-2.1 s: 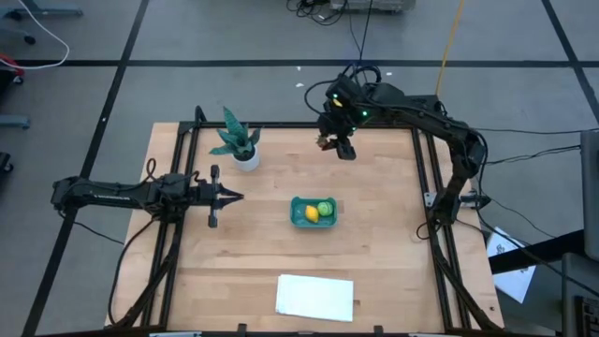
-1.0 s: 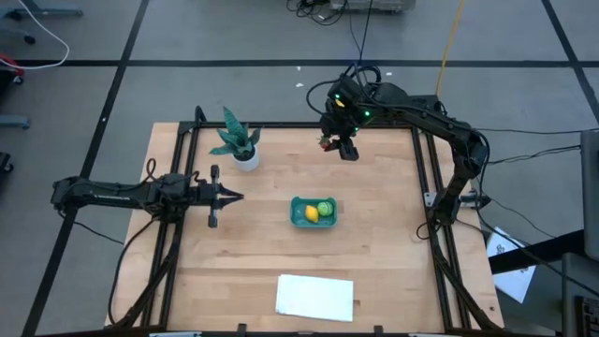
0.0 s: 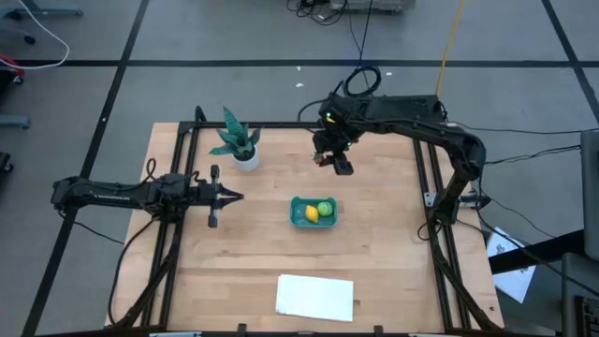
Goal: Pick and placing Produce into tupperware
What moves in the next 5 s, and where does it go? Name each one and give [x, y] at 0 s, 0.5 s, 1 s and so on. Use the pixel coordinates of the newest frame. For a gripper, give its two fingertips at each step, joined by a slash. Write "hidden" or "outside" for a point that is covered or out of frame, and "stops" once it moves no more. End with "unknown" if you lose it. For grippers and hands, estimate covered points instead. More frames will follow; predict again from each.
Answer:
red strawberry: [319, 159] [311, 168] [306, 184] [300, 190] [299, 195] [298, 201] [298, 205] [299, 209] stops
robot's right gripper: [320, 164]/[317, 156] [311, 174]/[309, 165] [307, 188]/[304, 180] [301, 194]/[298, 185] [298, 199]/[295, 191] [298, 204]/[294, 196] [299, 209]/[294, 202] [301, 212]/[295, 206] stops

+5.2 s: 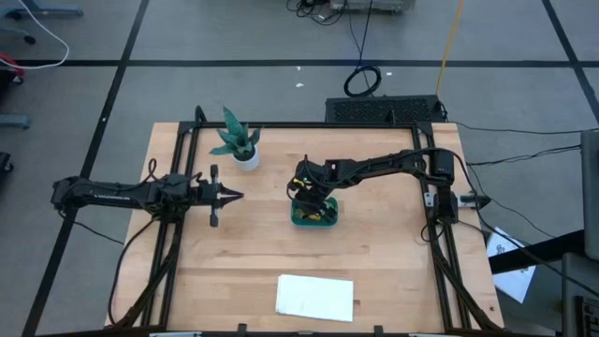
robot's left gripper: [244, 195]/[244, 197] [244, 195]/[244, 197] [244, 195]/[244, 197] [244, 195]/[244, 196] [244, 195]/[244, 196] [244, 195]/[244, 196] [244, 195]/[244, 196] [244, 192]/[244, 193] [242, 184]/[243, 186] stops
robot's right gripper: [300, 216]/[294, 210] [300, 216]/[294, 210] [301, 215]/[295, 209] [301, 217]/[295, 210] [301, 219]/[292, 208] [299, 212]/[293, 203] [296, 207]/[295, 207] [304, 194]/[304, 194] [327, 178]/[327, 178] [345, 169]/[345, 169] [365, 160]/[365, 160]

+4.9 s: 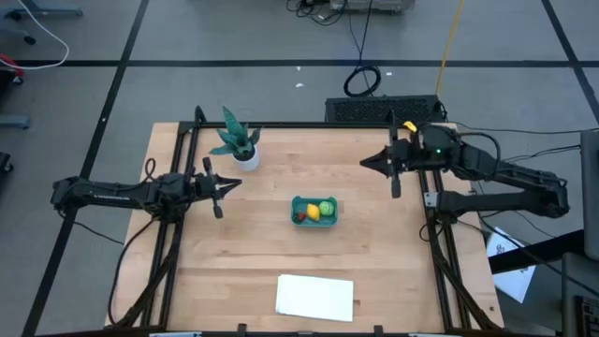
robot's left gripper: [242, 181]/[242, 182] [239, 181]/[240, 183] [238, 179]/[238, 181] [237, 178]/[238, 179] [237, 179]/[238, 180] [234, 183]/[234, 185] [230, 188]/[230, 189] [230, 195]/[230, 197] stops
robot's right gripper: [362, 162]/[362, 162] [369, 169]/[369, 169] [365, 179]/[365, 179] [370, 179]/[370, 179] [370, 188]/[370, 188] [378, 190]/[378, 190] [383, 193]/[383, 193] [382, 196]/[382, 196] [382, 202]/[382, 202] stops

